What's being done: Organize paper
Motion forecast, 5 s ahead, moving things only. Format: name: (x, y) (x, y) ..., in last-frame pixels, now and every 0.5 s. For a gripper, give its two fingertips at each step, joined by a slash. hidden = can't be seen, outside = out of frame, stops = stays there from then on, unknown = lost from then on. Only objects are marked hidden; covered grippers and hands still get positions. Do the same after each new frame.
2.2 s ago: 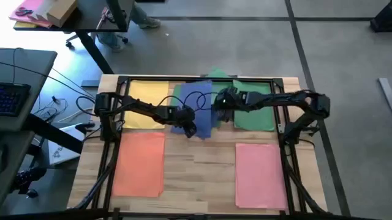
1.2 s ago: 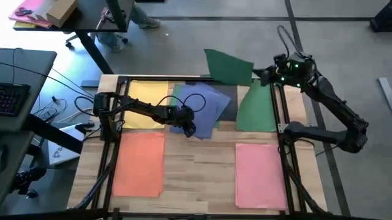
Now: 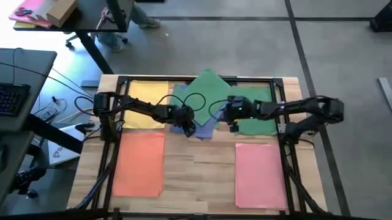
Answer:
green paper sheet: (207, 95) (207, 96) (208, 95) (209, 94) (209, 92) (218, 88) (239, 102) (257, 135) (257, 134) (257, 134) (257, 130)
right gripper: (223, 122)/(221, 112) (211, 125)/(209, 116) (205, 125)/(203, 117) (203, 122)/(203, 117) (210, 112)/(210, 110) (235, 94)/(235, 92) (257, 90)/(257, 85) (259, 104)/(258, 94) (254, 113)/(252, 107) (247, 125)/(245, 123) (246, 125)/(244, 122)

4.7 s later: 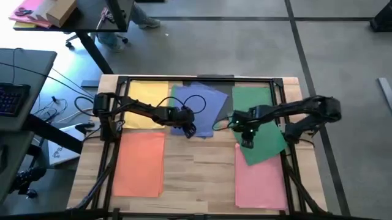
green paper sheet: (257, 134) (258, 127) (257, 120) (256, 114) (255, 108) stops
left gripper: (183, 126)/(186, 124) (183, 126)/(186, 124) (183, 126)/(186, 124) (183, 126)/(186, 124) (184, 125)/(187, 123) (185, 123)/(188, 121) (182, 122)/(185, 120) (178, 122)/(181, 119) (175, 122)/(179, 119) stops
right gripper: (245, 129)/(243, 126) (247, 122)/(245, 120) (248, 116)/(246, 113) (248, 111)/(247, 109) (251, 112)/(249, 110) (243, 108)/(241, 105) (232, 115)/(229, 110) (220, 125)/(217, 118) (216, 129)/(213, 121) stops

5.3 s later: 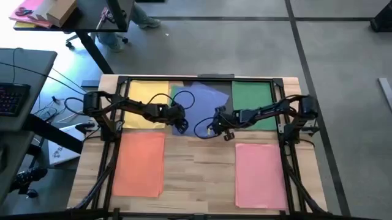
left gripper: (175, 122)/(178, 120) (174, 116)/(177, 113) (174, 115)/(177, 112) (174, 115)/(177, 112) (174, 115)/(177, 112) (174, 115)/(177, 112) (174, 115)/(177, 112) (174, 115)/(177, 112) (178, 118)/(181, 116) (179, 119)/(182, 117) (184, 125)/(187, 121)
right gripper: (214, 128)/(213, 124) (217, 127)/(216, 123) (221, 128)/(217, 120) (219, 131)/(215, 123) (215, 128)/(214, 125) (211, 127)/(209, 124) (214, 123)/(211, 116) (218, 132)/(214, 124) stops

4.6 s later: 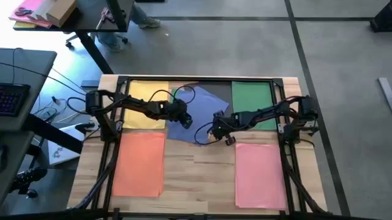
green paper sheet: (192, 112) (195, 115) (197, 118) (199, 119) (200, 120) (204, 122) (207, 125) (210, 126) stops
left gripper: (179, 119)/(182, 117) (186, 126)/(188, 121) (193, 132)/(195, 126) (201, 138)/(201, 130) (206, 140)/(205, 131) (208, 139)/(206, 131) (206, 139)/(204, 132) (199, 143)/(199, 136) (193, 146)/(194, 139) (190, 140)/(192, 135) (188, 135)/(190, 131)
right gripper: (214, 131)/(213, 128) (215, 129)/(213, 126) (215, 128)/(214, 124) (215, 127)/(213, 124) (214, 127)/(213, 124) (216, 127)/(215, 124) (219, 131)/(218, 127) (225, 140)/(223, 134) (229, 147)/(226, 140) stops

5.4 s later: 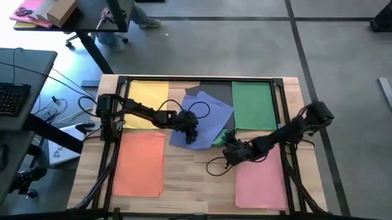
green paper sheet: (211, 123) (212, 126) (212, 126) (212, 126) (212, 125) (212, 125) (212, 125) (212, 125) (211, 126) (211, 126) (223, 117)
left gripper: (186, 131)/(189, 128) (186, 131)/(189, 128) (186, 131)/(189, 128) (186, 131)/(189, 128) (186, 131)/(189, 128) (186, 131)/(189, 128) (186, 131)/(189, 128) (185, 130)/(188, 128) (184, 130)/(187, 127) (182, 125)/(185, 123) (178, 119)/(181, 117)
right gripper: (226, 146)/(224, 142) (231, 154)/(228, 146) (227, 154)/(224, 147) (226, 156)/(222, 148) (225, 154)/(222, 147) (219, 148)/(217, 141) (218, 147)/(217, 141) (217, 147)/(217, 142) (217, 146)/(217, 143) (217, 146)/(217, 143) (238, 117)/(238, 114)

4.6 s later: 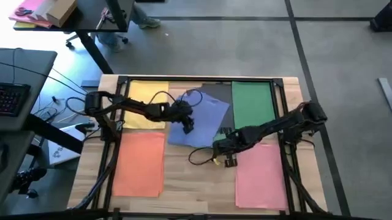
green paper sheet: (212, 125) (225, 115) (244, 90) (232, 100) (245, 107) (249, 104) (252, 102) (250, 110) (251, 118) stops
right gripper: (218, 145)/(218, 143) (243, 109)/(243, 107) (260, 100)/(259, 98) (242, 114)/(241, 112) (249, 122)/(247, 120) (250, 118)/(248, 116) (251, 113)/(249, 111) (253, 108)/(250, 105) (257, 107)/(253, 104) (255, 112)/(252, 109) (252, 122)/(249, 119)

